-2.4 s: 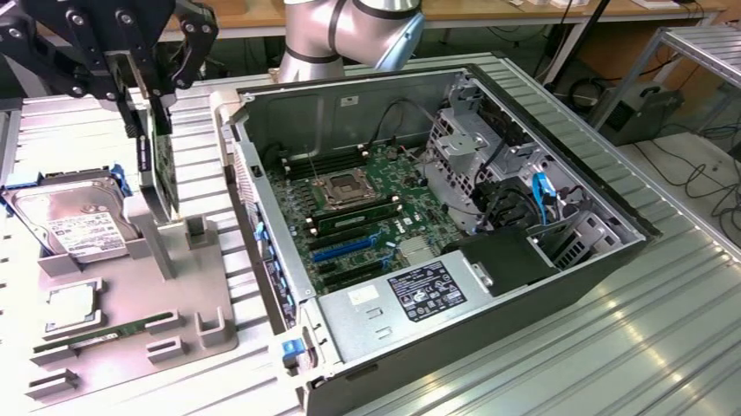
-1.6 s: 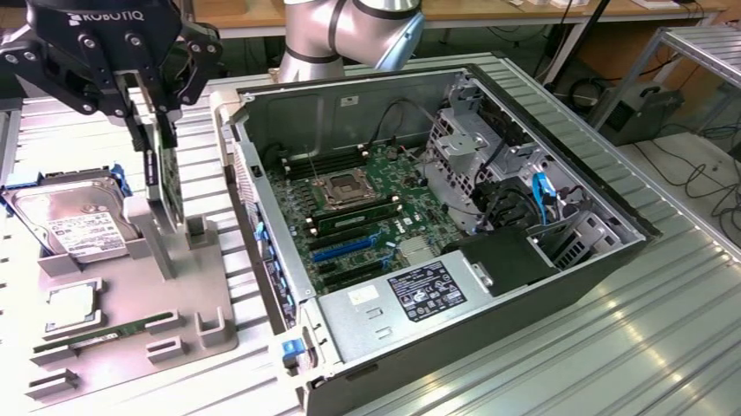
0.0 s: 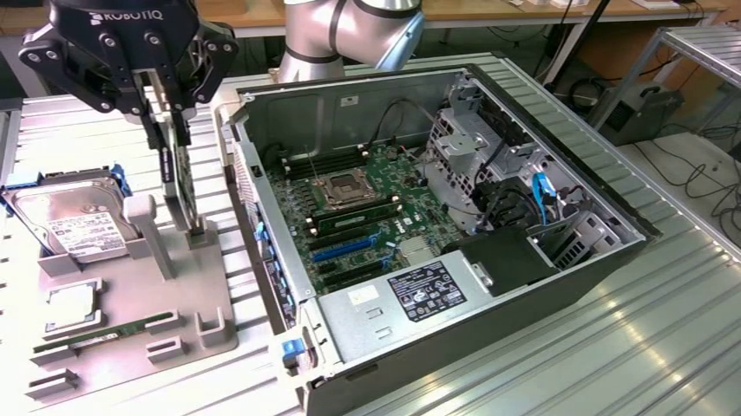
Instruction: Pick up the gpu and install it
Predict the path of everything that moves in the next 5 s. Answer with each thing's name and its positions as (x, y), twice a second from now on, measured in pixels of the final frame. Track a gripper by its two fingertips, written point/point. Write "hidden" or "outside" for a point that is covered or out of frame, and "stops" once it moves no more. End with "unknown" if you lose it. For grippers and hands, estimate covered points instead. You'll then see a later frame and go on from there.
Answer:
graphics card: (177, 164) (180, 163) (183, 162) (186, 161) (190, 160) (194, 159) (198, 157) (203, 156) (206, 155) (209, 154) (213, 153)
gripper: (183, 140)/(162, 142) (186, 139)/(165, 142) (190, 138)/(169, 141) (193, 138)/(172, 141) (197, 137)/(177, 140) (201, 137)/(181, 139) (206, 136)/(186, 138) (208, 136)/(188, 138) (211, 135)/(191, 138) (215, 134)/(194, 137) (218, 134)/(198, 137)

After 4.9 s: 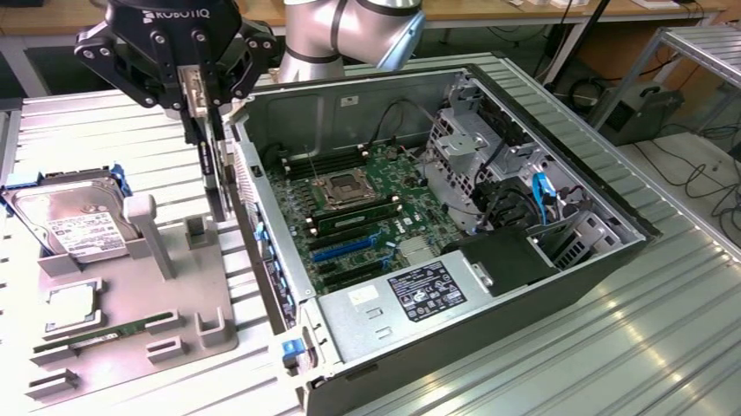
graphics card: (212, 154) (215, 153) (218, 152) (220, 151) (222, 151) (224, 151) (227, 150) (230, 149) (233, 149) stops
gripper: (217, 134)/(197, 137) (220, 134)/(200, 136) (222, 133)/(202, 136) (225, 133)/(205, 135) (227, 133)/(207, 135) (229, 132)/(209, 135) (232, 132)/(212, 134) (234, 131)/(215, 134) (237, 131)/(218, 133) stops

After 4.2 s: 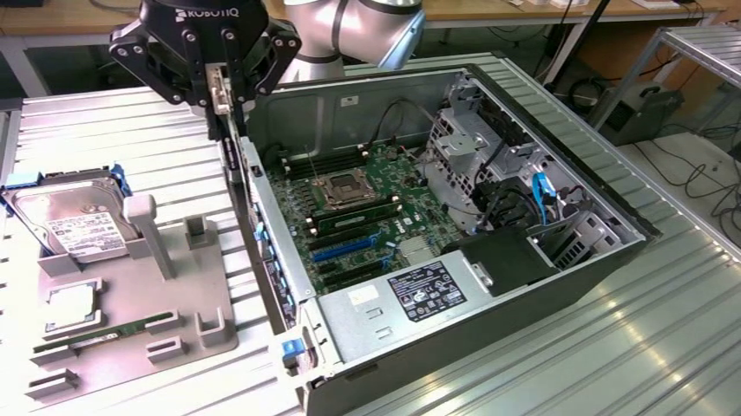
graphics card: (234, 149) (235, 148) (238, 148) (241, 148) (244, 147) (247, 147) (249, 146) (252, 146) (254, 146) stops
gripper: (238, 131)/(219, 133) (241, 130)/(221, 133) (243, 130)/(224, 132) (246, 130)/(227, 132) (248, 129)/(229, 132) (252, 129)/(233, 131) (255, 128)/(236, 131) (257, 128)/(238, 130) (259, 127)/(241, 130) stops

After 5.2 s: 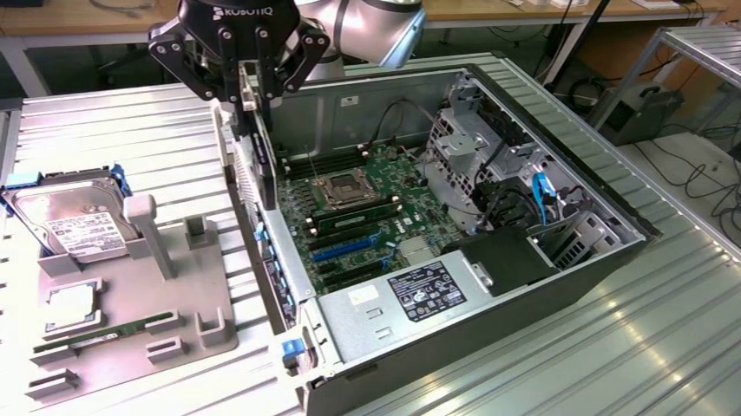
graphics card: (261, 144) (262, 144) (264, 144) (266, 144) (268, 144) (270, 143) (272, 143) (276, 143) (279, 142) (283, 142) (287, 142)
gripper: (264, 127)/(246, 129) (267, 126)/(248, 129) (268, 126)/(250, 128) (270, 126)/(252, 128) (272, 125)/(254, 128) (274, 125)/(256, 127) (276, 125)/(258, 127) (279, 124)/(261, 126) (284, 124)/(266, 126) (288, 123)/(271, 125) (290, 123)/(273, 125)

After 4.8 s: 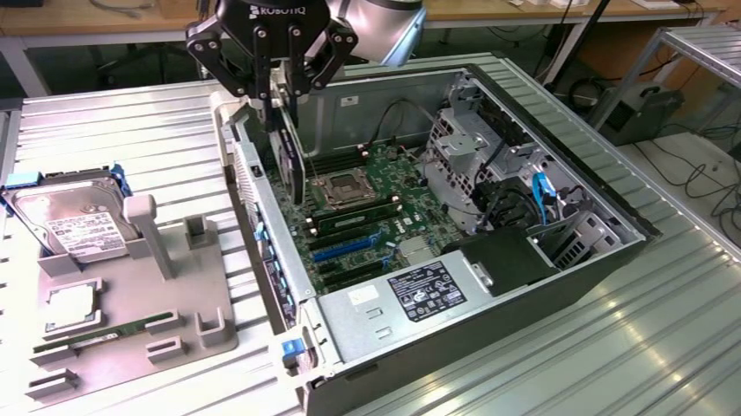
graphics card: (286, 142) (288, 142) (290, 142) (292, 141) (294, 141) (296, 141) (297, 141) (299, 140) (301, 140) stops
gripper: (290, 123)/(272, 125) (292, 123)/(274, 125) (293, 122)/(276, 124) (295, 122)/(278, 124) (297, 122)/(280, 124) (299, 122)/(282, 124) (301, 121)/(284, 124) (303, 121)/(285, 123) (304, 121)/(287, 123) stops

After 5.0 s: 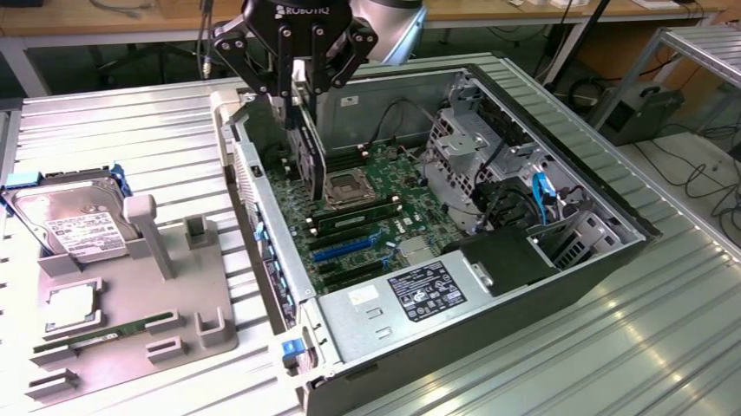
graphics card: (306, 140) (308, 140) (311, 139) (313, 139) (314, 139) (315, 139) (317, 139) (318, 139) stops
gripper: (308, 121)/(291, 123) (310, 120)/(293, 123) (313, 120)/(296, 122) (314, 120)/(297, 122) (316, 120)/(299, 122) (318, 120)/(301, 122) (319, 120)/(303, 122) (321, 120)/(304, 122) stops

